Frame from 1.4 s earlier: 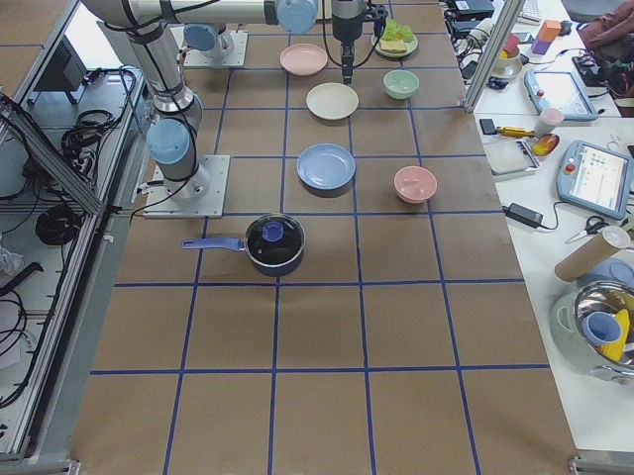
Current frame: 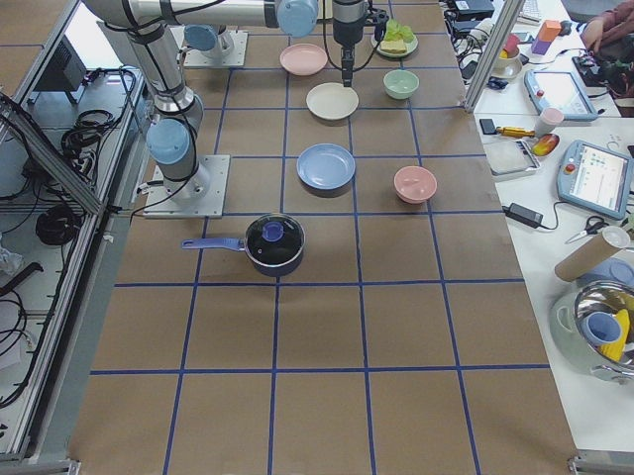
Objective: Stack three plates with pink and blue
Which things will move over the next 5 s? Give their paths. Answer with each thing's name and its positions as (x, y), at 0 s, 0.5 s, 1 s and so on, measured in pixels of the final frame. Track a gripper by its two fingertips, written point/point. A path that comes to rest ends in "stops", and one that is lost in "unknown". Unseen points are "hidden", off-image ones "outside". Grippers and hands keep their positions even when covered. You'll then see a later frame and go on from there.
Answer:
pink plate: (303, 59) (303, 59) (303, 59) (303, 59) (303, 59) (303, 59) (303, 59) (303, 59) (304, 59) (309, 56) (319, 52)
blue plate: (326, 166) (326, 166) (326, 166) (326, 166) (326, 166) (326, 166) (326, 166) (326, 166) (326, 166) (328, 163) (334, 155)
robot's left gripper: outside outside outside outside outside outside/(329, 10) (311, 41)/(314, 54) (302, 61)/(302, 73) (297, 71)/(296, 77) (305, 69)/(305, 71) (322, 59)/(322, 60)
robot's right gripper: (349, 65)/(347, 86) (349, 65)/(348, 86) (348, 66)/(348, 86) (346, 71)/(349, 92) (341, 115)/(343, 138) (332, 155)/(333, 177) (328, 173)/(328, 193) (328, 180)/(327, 195) (326, 186)/(326, 192) (327, 184)/(327, 185) (334, 172)/(333, 174)

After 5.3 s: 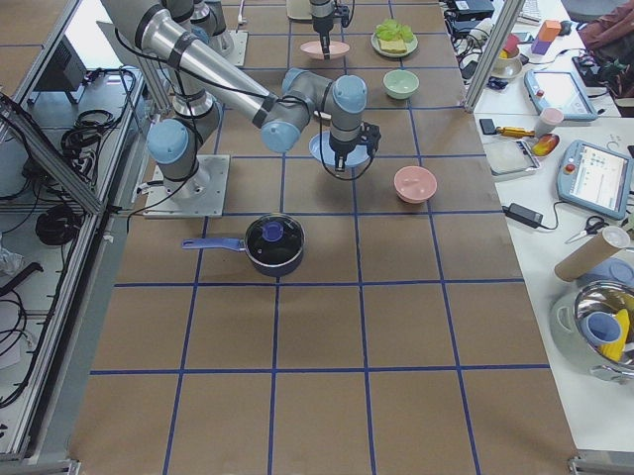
pink plate: (325, 48) hidden hidden (332, 100) stops
blue plate: (339, 148) (343, 145) (346, 142) (347, 140) (347, 131) (348, 121) (342, 106) (337, 91) (335, 95) stops
robot's left gripper: (327, 56)/(327, 56) (332, 68)/(332, 69) (335, 94)/(335, 95) (334, 103)/(334, 104) (338, 84)/(338, 98) (340, 39)/(340, 55) outside/(333, 10) outside/(335, 0) stops
robot's right gripper: (339, 167)/(339, 168) (344, 162)/(344, 163) (346, 161)/(346, 162) (346, 162)/(345, 163) (345, 160)/(345, 161) (343, 138)/(343, 139) (337, 112)/(337, 113) (330, 104)/(330, 105) (330, 104)/(329, 105) (342, 101)/(339, 111) (366, 91)/(362, 108)

